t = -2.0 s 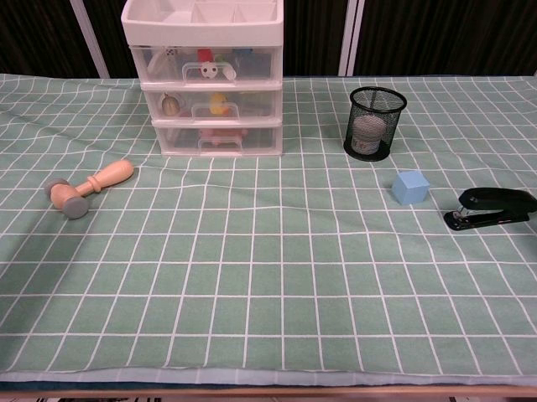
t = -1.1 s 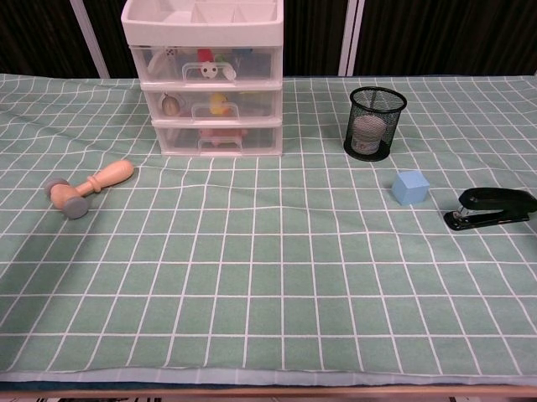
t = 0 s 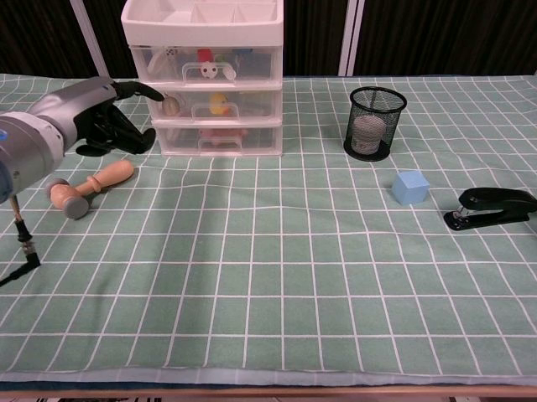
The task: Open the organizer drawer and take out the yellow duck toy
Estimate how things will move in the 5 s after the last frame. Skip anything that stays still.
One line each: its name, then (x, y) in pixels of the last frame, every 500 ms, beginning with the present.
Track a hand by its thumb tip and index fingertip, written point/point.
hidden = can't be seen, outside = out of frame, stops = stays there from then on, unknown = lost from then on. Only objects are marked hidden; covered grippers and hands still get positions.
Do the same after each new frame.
yellow duck toy: (219, 104) (219, 104) (219, 104) (219, 104) (222, 103) (225, 105) (227, 108) (227, 112) stops
clear plastic drawer: (216, 95) (216, 95) (216, 95) (216, 95) (218, 94) (223, 94) (224, 98) (223, 102) stops
silver and black robot hand: (152, 131)/(163, 99) (194, 139)/(195, 117) (216, 135)/(214, 116) (234, 135)/(230, 118) (243, 133)/(239, 118) (247, 132)/(247, 120) (246, 136)/(248, 124) (236, 143)/(242, 128) (229, 140)/(240, 119) (228, 122)/(242, 99) (215, 123)/(227, 110)

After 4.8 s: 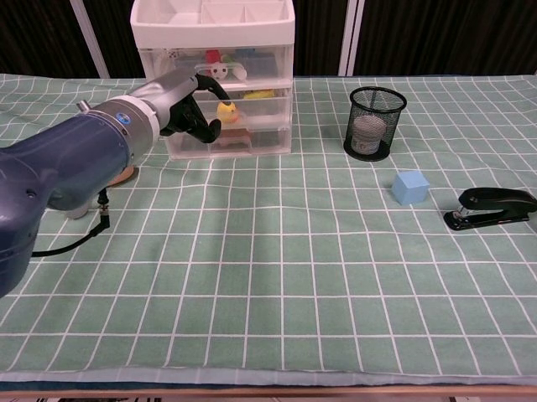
yellow duck toy: (227, 112) (227, 121) (226, 132) (222, 144) (221, 149) (221, 149) (221, 149) (221, 149) (221, 149) (224, 151) (226, 153)
clear plastic drawer: (223, 102) (223, 111) (221, 121) (217, 132) (216, 137) (216, 137) (216, 137) (216, 137) (216, 137) (216, 140) (216, 142)
yellow candy packet: (260, 92) (260, 99) (260, 107) (258, 117) (258, 122) stops
silver and black robot hand: (216, 122)/(229, 103) (212, 125)/(225, 118) (207, 130)/(219, 132) (201, 139)/(214, 141) (205, 146)/(216, 136) (219, 147)/(231, 115) (215, 129)/(245, 104) (205, 127)/(241, 106) (201, 146)/(240, 128) (210, 151)/(244, 139) (214, 154)/(241, 146)

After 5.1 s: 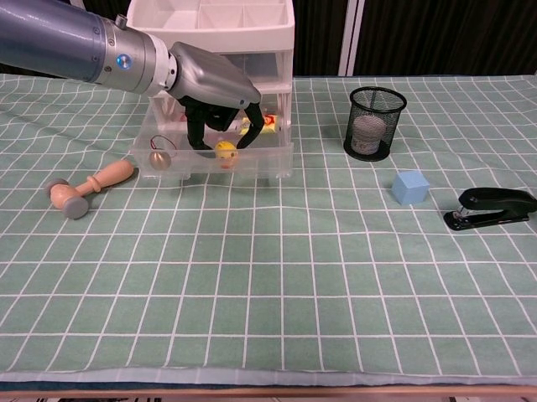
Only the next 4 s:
yellow duck toy: (226, 154) (228, 141) (239, 106) (254, 132) (224, 234) (208, 269) (203, 271) stops
silver and black robot hand: (214, 155)/(239, 147) (216, 142)/(241, 135) (227, 110)/(251, 97) (238, 136)/(270, 121) (208, 236)/(241, 226) (193, 270)/(224, 260) (186, 273)/(229, 253) (142, 201)/(186, 152) (116, 158)/(159, 92)

